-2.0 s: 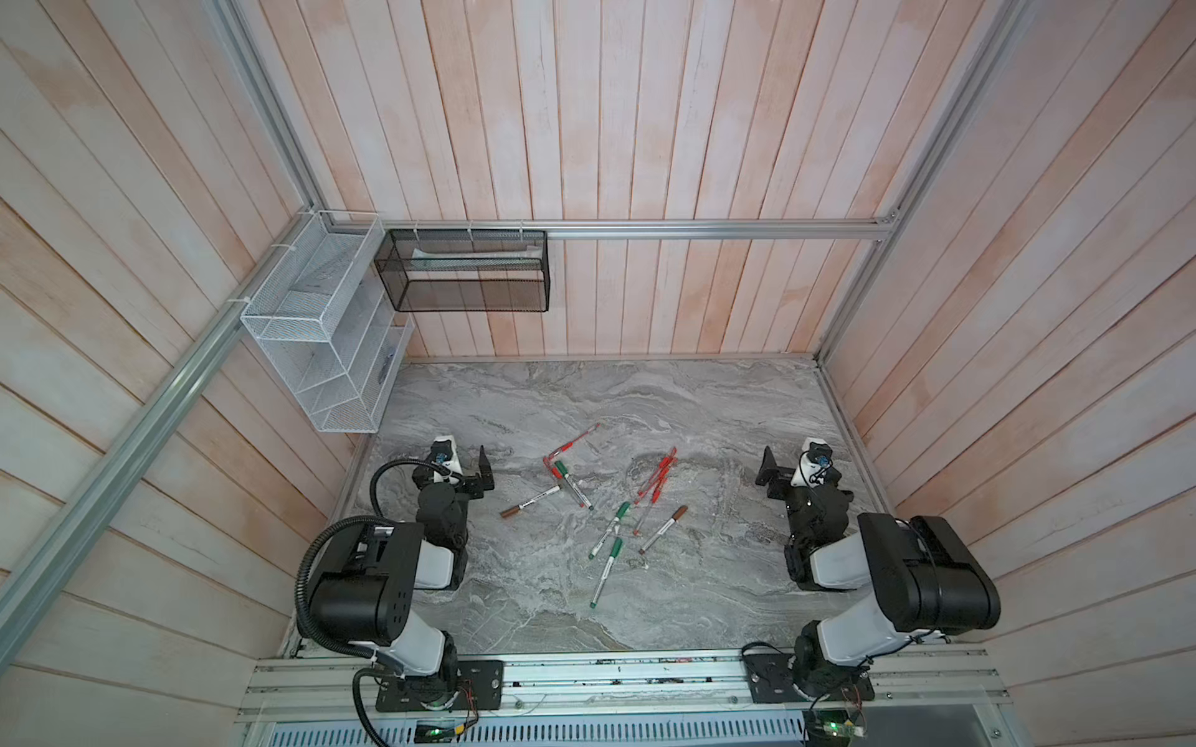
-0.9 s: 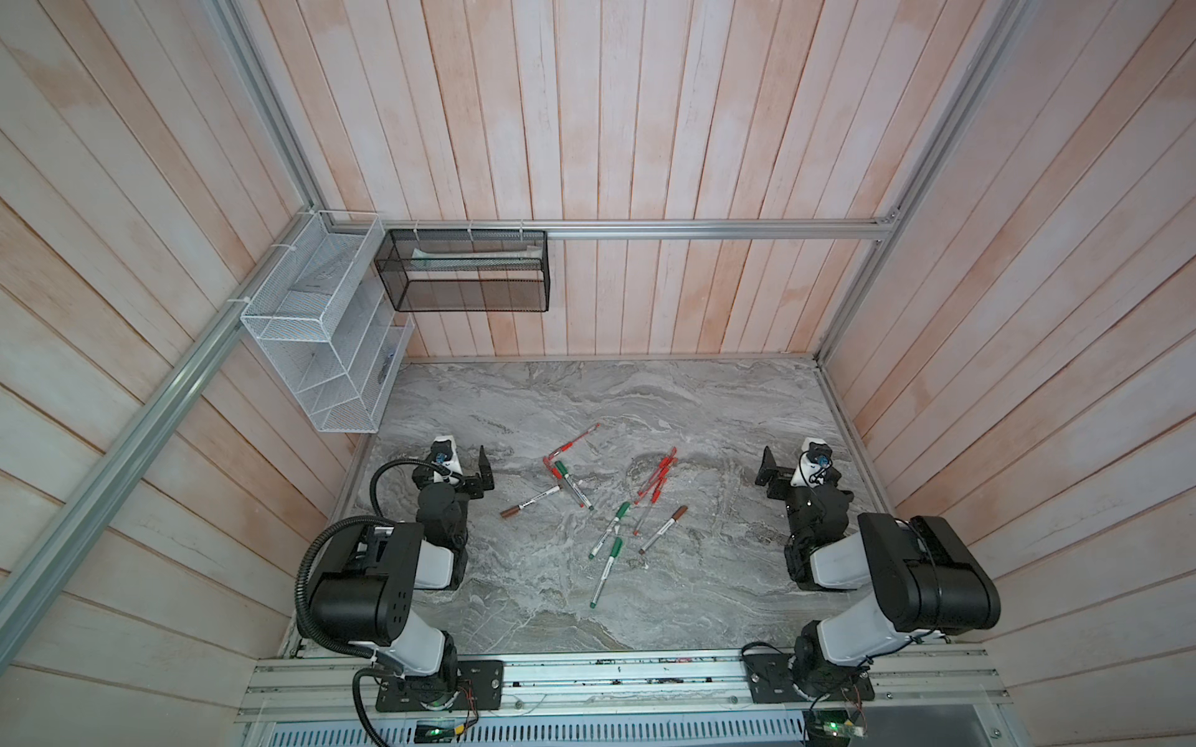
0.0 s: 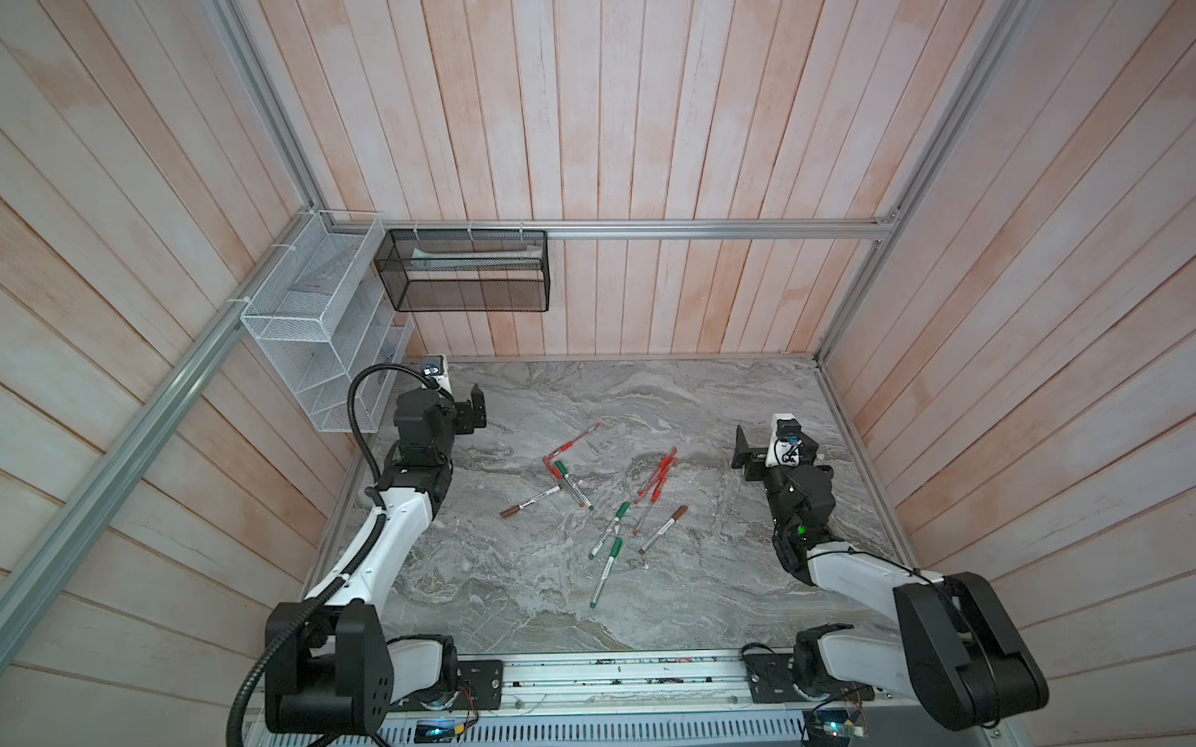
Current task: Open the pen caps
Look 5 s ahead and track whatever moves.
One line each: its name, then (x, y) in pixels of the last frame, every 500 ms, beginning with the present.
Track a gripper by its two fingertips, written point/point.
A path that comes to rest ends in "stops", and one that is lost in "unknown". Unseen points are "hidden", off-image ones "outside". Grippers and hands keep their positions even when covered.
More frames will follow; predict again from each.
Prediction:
white marker body: (660, 532) (660, 532) (660, 532) (659, 532) (658, 529) (656, 527) (656, 525) (662, 534) (669, 529) (647, 476) (619, 454)
brown marker cap: (680, 512) (680, 512) (680, 512) hidden hidden hidden hidden hidden hidden (654, 431) (630, 421)
robot's left gripper: (425, 390)/(476, 388) (426, 429)/(473, 427) (435, 431)/(480, 429) (443, 434)/(487, 432) (445, 436)/(489, 434) (446, 436)/(490, 434) (450, 435)/(494, 434) (455, 434)/(498, 434) (458, 434)/(501, 434) (514, 439)/(541, 450) (565, 450)/(576, 461)
robot's right gripper: (740, 428)/(789, 426) (684, 421)/(723, 404) (658, 451)/(695, 447) (659, 515)/(686, 521) (661, 535)/(679, 540) (666, 524)/(684, 529) (663, 507)/(681, 514) (672, 509)/(680, 512) (676, 509)/(679, 510) (660, 441)/(662, 443) (629, 422)/(630, 422)

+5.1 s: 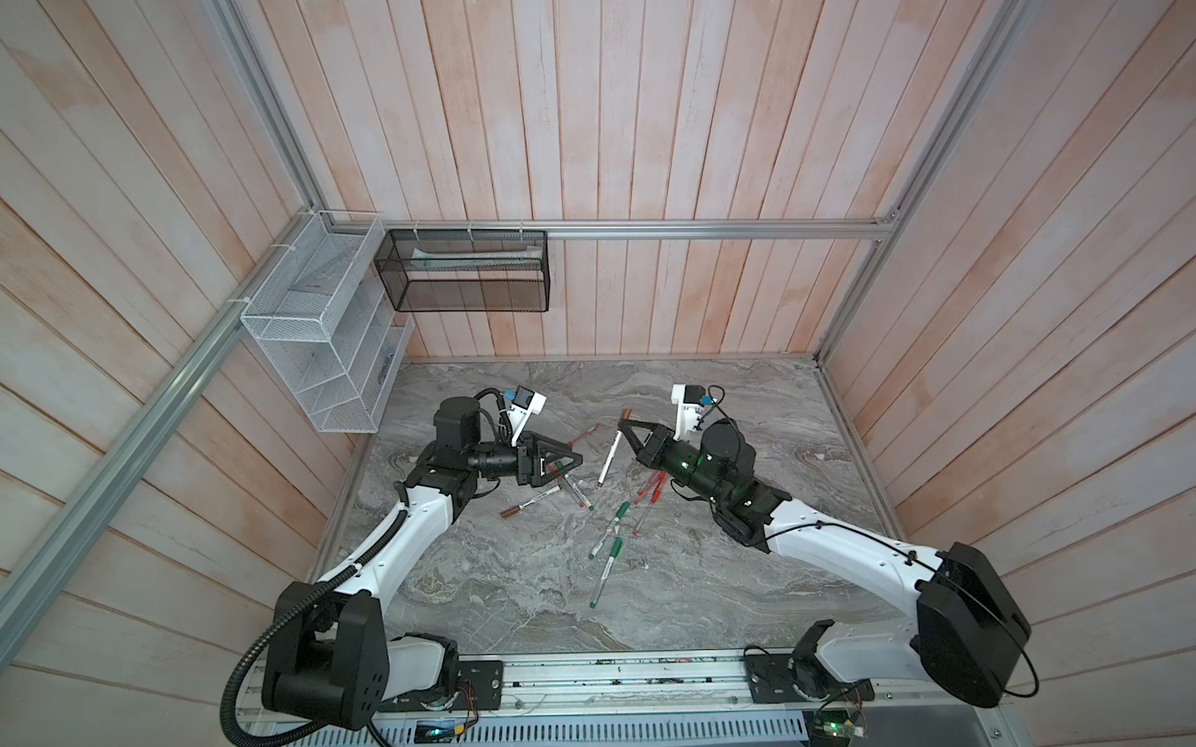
white marker body: (613, 452) (593, 455) (586, 454) (585, 456) (585, 458) (584, 464) (582, 475) (546, 443) (512, 448) (477, 452) (463, 456)
brown marker cap: (624, 418) (601, 420) (596, 418) (595, 419) (596, 424) (604, 417) (650, 384) (674, 395) (692, 417) (709, 439) (714, 448)
robot's left gripper: (571, 449)/(581, 459) (587, 454)/(591, 458) (589, 454)/(592, 457) (591, 458)/(592, 459) (591, 461)/(592, 462) (591, 464)/(592, 465) (592, 488)/(593, 489) (541, 434)/(543, 435) (469, 431)/(472, 431) (461, 446)/(464, 446) (463, 459)/(466, 459)
robot's right gripper: (622, 422)/(623, 423) (597, 425)/(599, 425) (592, 423)/(593, 423) (592, 420)/(596, 421) (593, 417)/(596, 418) (594, 419)/(595, 419) (646, 373)/(646, 374) (682, 387)/(683, 387) (712, 417)/(715, 418) (716, 442)/(718, 443) (715, 445)/(717, 446)

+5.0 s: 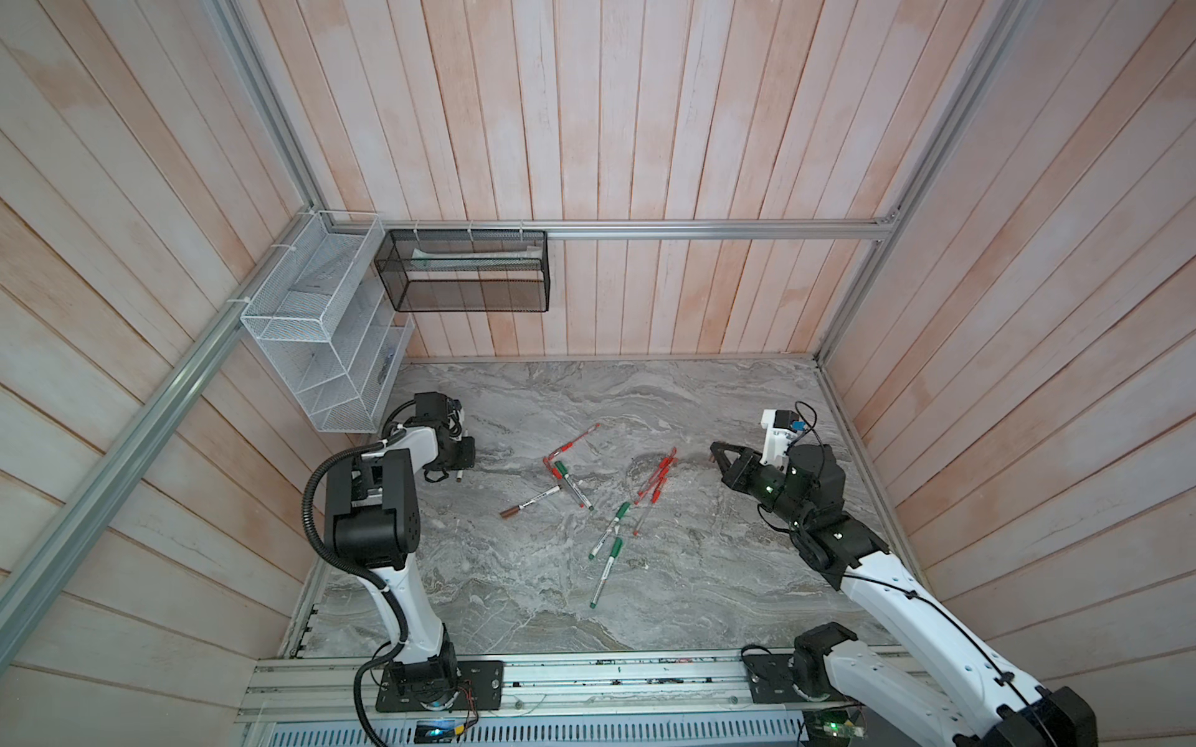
robot's left gripper: (463, 459)/(466, 459) (458, 458)/(468, 458) (455, 447)/(476, 447) (460, 434)/(499, 439) (457, 434)/(499, 439) (451, 433)/(493, 437) (448, 431)/(491, 442) (483, 444)/(522, 464) (511, 456)/(546, 476) (529, 467)/(559, 495) (538, 497)/(565, 532)
robot's right gripper: (715, 445)/(717, 446) (715, 445)/(718, 446) (720, 431)/(723, 432) (732, 424)/(735, 426) (718, 435)/(721, 436) (719, 443)/(722, 443) (719, 436)/(729, 437) (728, 433)/(744, 436) (733, 448)/(761, 453) (734, 446)/(762, 450) (734, 438)/(763, 442)

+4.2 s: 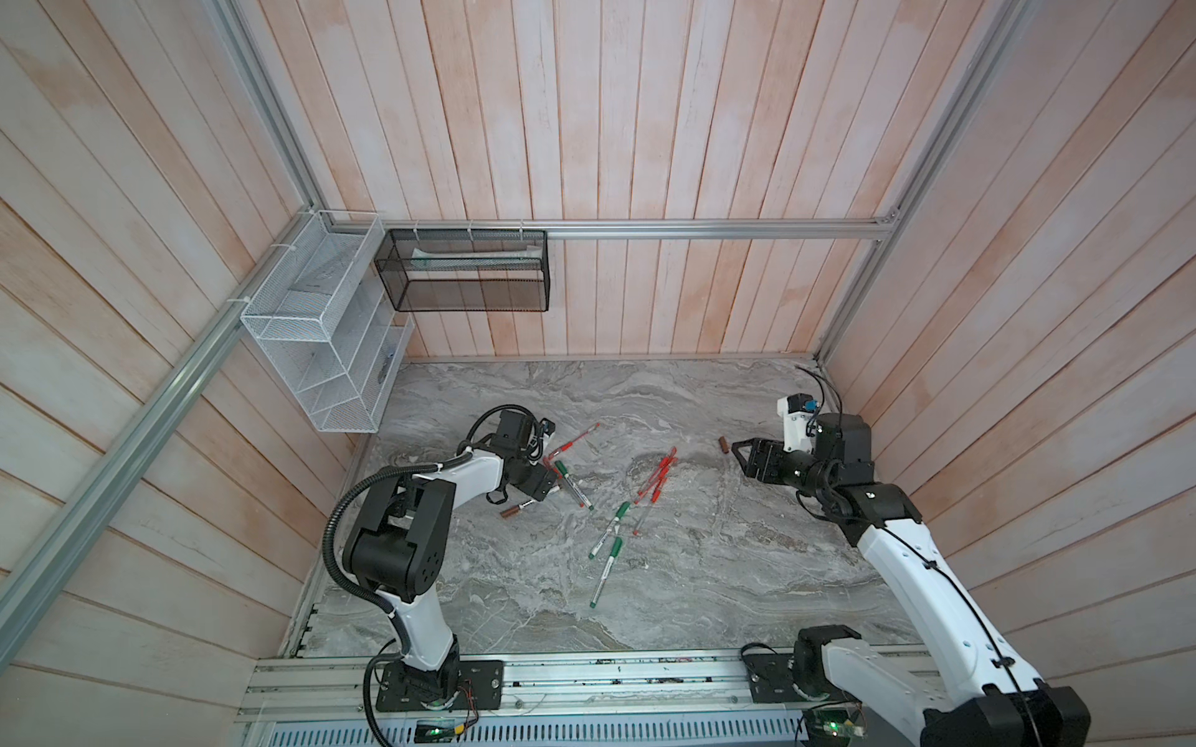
white marker body: (534, 499) (536, 510) (537, 521) (538, 530) (538, 530) (540, 527) (554, 521) (564, 517) hidden hidden hidden
robot's left gripper: (515, 462)/(549, 484) (541, 484)/(568, 518) (527, 471)/(564, 490) (513, 518)/(540, 507) (507, 534)/(532, 520) (515, 514)/(538, 504) (549, 516)/(570, 516) (556, 522)/(567, 523) (557, 523)/(562, 523) (560, 521)/(567, 522) (570, 527)/(573, 527)

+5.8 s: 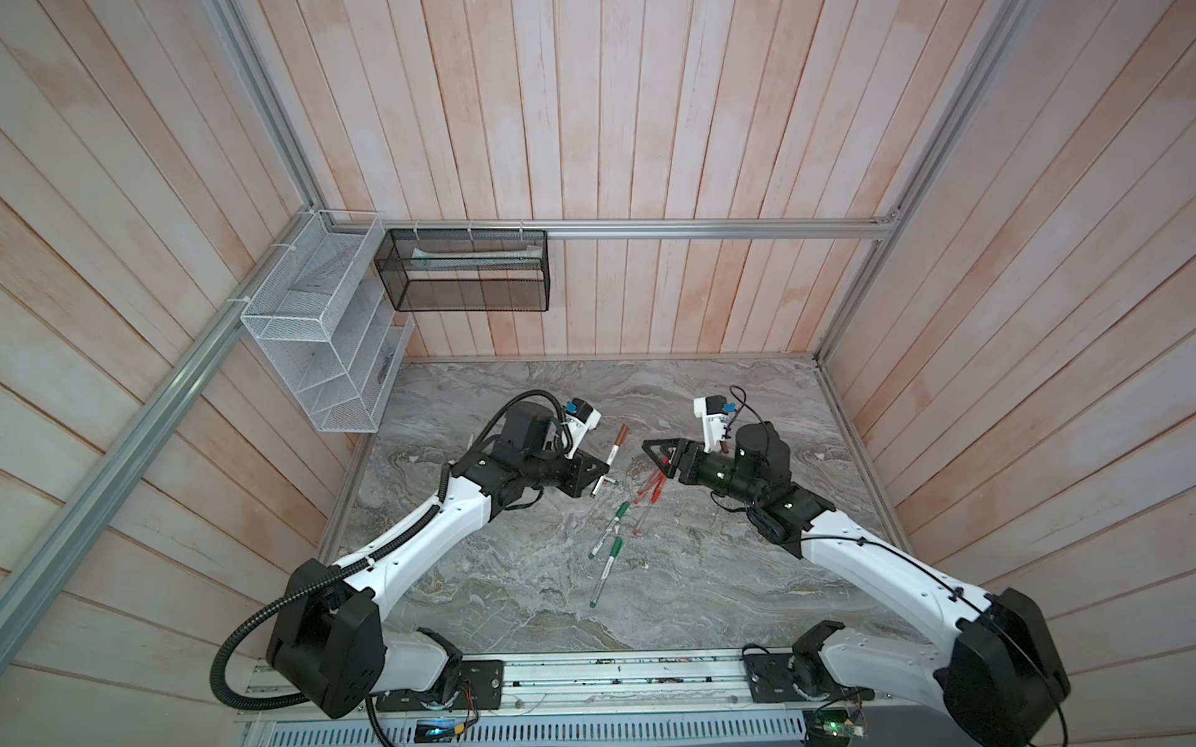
white marker body: (607, 465) (570, 456) (570, 454) (570, 450) (568, 448) (566, 446) (567, 445) (568, 449) (559, 452) (513, 426) (492, 451)
brown marker cap: (622, 435) (581, 424) (579, 422) (579, 416) (579, 415) (577, 411) (580, 409) (597, 399) (637, 377) (695, 421) (727, 445)
robot's left gripper: (605, 469)/(607, 470) (569, 459)/(571, 460) (568, 456)/(569, 457) (568, 454)/(570, 455) (564, 451)/(572, 455) (568, 453)/(569, 454) (568, 451)/(570, 452) (574, 472)/(576, 473) (559, 459)/(561, 460) (512, 431)/(515, 431) (490, 461)/(493, 461)
robot's right gripper: (645, 444)/(661, 447) (607, 414)/(612, 417) (580, 411)/(582, 413) (572, 420)/(573, 421) (574, 419)/(574, 419) (571, 417)/(571, 417) (572, 414)/(573, 414) (602, 388)/(602, 389) (629, 382)/(629, 383) (688, 426)/(690, 426) (722, 453)/(725, 454)

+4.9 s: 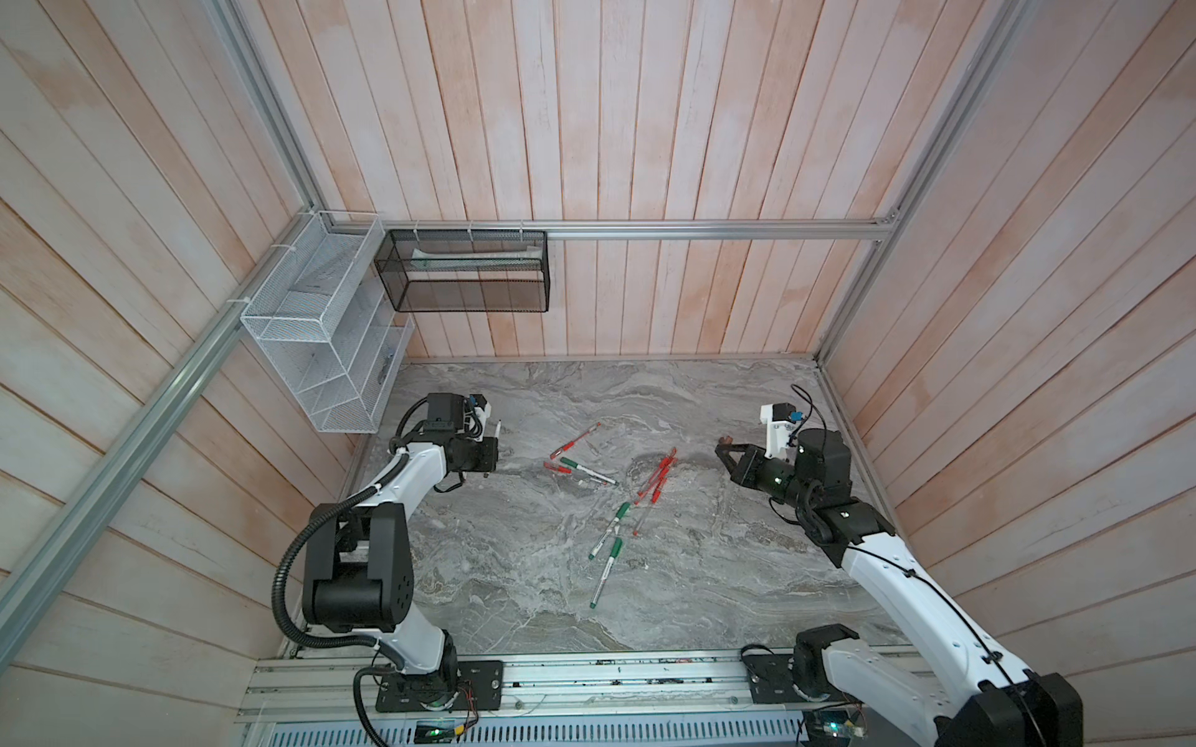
robot's left gripper: (492, 455)/(495, 455) (484, 461)/(488, 461) (482, 465)/(485, 465) (481, 464)/(489, 464) (477, 435)/(499, 435) (475, 437)/(508, 440) (468, 435)/(507, 439) (465, 433)/(506, 439) (460, 433)/(502, 438) (453, 434)/(496, 435) (425, 418)/(469, 407)
robot's right gripper: (718, 448)/(721, 449) (731, 459)/(734, 460) (731, 462)/(734, 463) (734, 462)/(738, 463) (737, 448)/(741, 449) (744, 431)/(748, 432) (742, 438)/(745, 439) (736, 438)/(740, 439) (731, 442)/(735, 442) (726, 441)/(735, 442) (729, 433)/(743, 435)

